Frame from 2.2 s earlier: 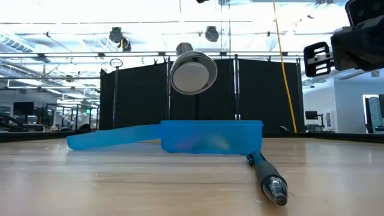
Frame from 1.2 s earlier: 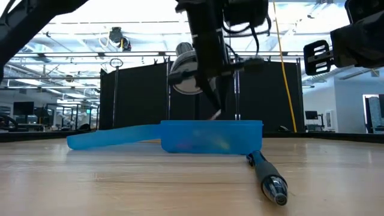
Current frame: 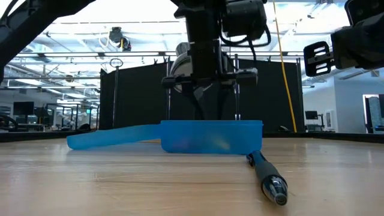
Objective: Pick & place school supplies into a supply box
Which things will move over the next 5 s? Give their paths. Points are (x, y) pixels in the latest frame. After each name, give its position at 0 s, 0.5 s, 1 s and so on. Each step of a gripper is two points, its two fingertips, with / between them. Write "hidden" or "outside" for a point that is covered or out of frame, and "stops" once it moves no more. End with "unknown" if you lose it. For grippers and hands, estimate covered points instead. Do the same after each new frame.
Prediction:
black retractable pen: (266, 175) (266, 175) (266, 175) (266, 175) (266, 175) (266, 176) (261, 179) (287, 180) (309, 176) (301, 183) (298, 185)
robot's left gripper: (211, 112)/(225, 113) (219, 71)/(236, 64) (268, 75)/(286, 66) (280, 106)/(315, 92) (246, 150)/(295, 142) (244, 182)/(269, 182) (251, 198)/(269, 198) (282, 180)/(290, 180) (295, 160)/(295, 160) (288, 117)/(295, 115) (271, 136)/(316, 123)

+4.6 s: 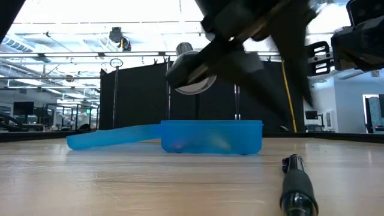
black retractable pen: (298, 185) (298, 185) (303, 187) (240, 191) (98, 180) (27, 160) (39, 163) (121, 197) hidden hidden hidden
robot's left gripper: (296, 116)/(310, 112) (276, 145)/(323, 133) (215, 203)/(259, 207) (181, 209)/outside (125, 212)/outside (133, 206)/(136, 209) (153, 174)/(153, 174) (190, 84)/(190, 84) (314, 7)/outside outside outside
robot's right gripper: (333, 50)/(333, 50) (333, 49)/(333, 49) (329, 51)/(329, 51) (330, 52)/(330, 52) (330, 52)/(330, 52) (330, 51)/(330, 51) (330, 52)/(330, 52) (330, 51)/(330, 51) (330, 54)/(330, 54) (329, 53)/(329, 53) (319, 53)/(319, 53)

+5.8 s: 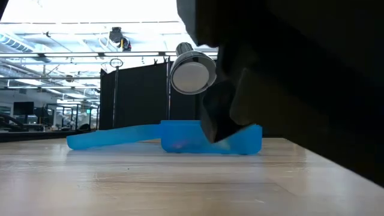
black retractable pen: hidden hidden hidden (84, 207) (84, 207) (84, 207) (78, 206) (38, 198) (27, 173) (30, 171) (51, 159)
robot's left gripper: outside outside outside (220, 156)/(220, 157) (225, 54)/(227, 52) (175, 151)/(237, 135) (125, 203)/(190, 209) outside (126, 190)/(132, 194) (137, 189)/(143, 193) (139, 177)/(145, 180)
robot's right gripper: (320, 56)/(320, 56) (320, 58)/(320, 58) (320, 58)/(320, 58) (320, 57)/(320, 57) (321, 62)/(321, 62) (322, 67)/(322, 67) (322, 68)/(322, 68) (322, 68)/(322, 68) stops

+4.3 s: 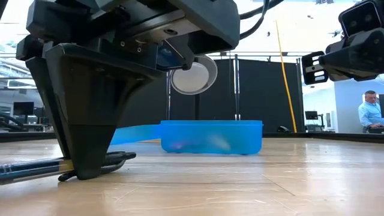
black retractable pen: (29, 171) (31, 171) (81, 140) (172, 110) hidden hidden hidden hidden hidden hidden hidden
robot's left gripper: (133, 193)/(139, 197) (140, 179)/(146, 182) (162, 141)/(167, 142) (218, 75)/(223, 74) (210, 116)/(214, 116) (200, 132)/(204, 132) (210, 117)/(228, 115) (194, 34)/(201, 34) outside outside outside
robot's right gripper: (321, 67)/(321, 67) (321, 65)/(321, 65) (322, 65)/(322, 65) (322, 65)/(322, 65) (323, 69)/(323, 69) (323, 69)/(323, 69) (323, 69)/(323, 69) (323, 68)/(323, 68) (321, 42)/(321, 42) (292, 46)/(292, 46) (305, 26)/(305, 26)

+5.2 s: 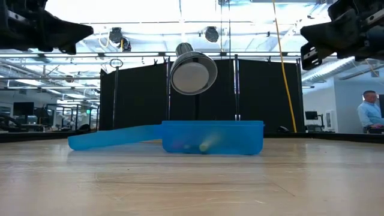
robot's left gripper: (103, 25)/(103, 25) (97, 34)/(97, 34) (96, 43)/(96, 43) (93, 61)/(93, 61) (91, 63)/(91, 63) (91, 63)/(91, 63) (95, 66)/(95, 66) (91, 63)/(91, 63) (91, 35)/(91, 35) (93, 54)/(93, 54) (96, 65)/(96, 65)
robot's right gripper: (302, 29)/(302, 29) (306, 38)/(306, 38) (316, 40)/(316, 40) (371, 12)/(371, 12) outside outside (320, 46)/(320, 46) (321, 53)/(321, 54) (313, 48)/(313, 48) (318, 40)/(318, 40) (308, 60)/(308, 60)

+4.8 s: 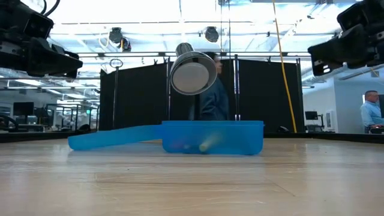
robot's left gripper: (94, 64)/(94, 64) (99, 50)/(99, 50) (102, 58)/(101, 57) stops
robot's right gripper: (313, 52)/(313, 52) (307, 46)/(307, 46) stops

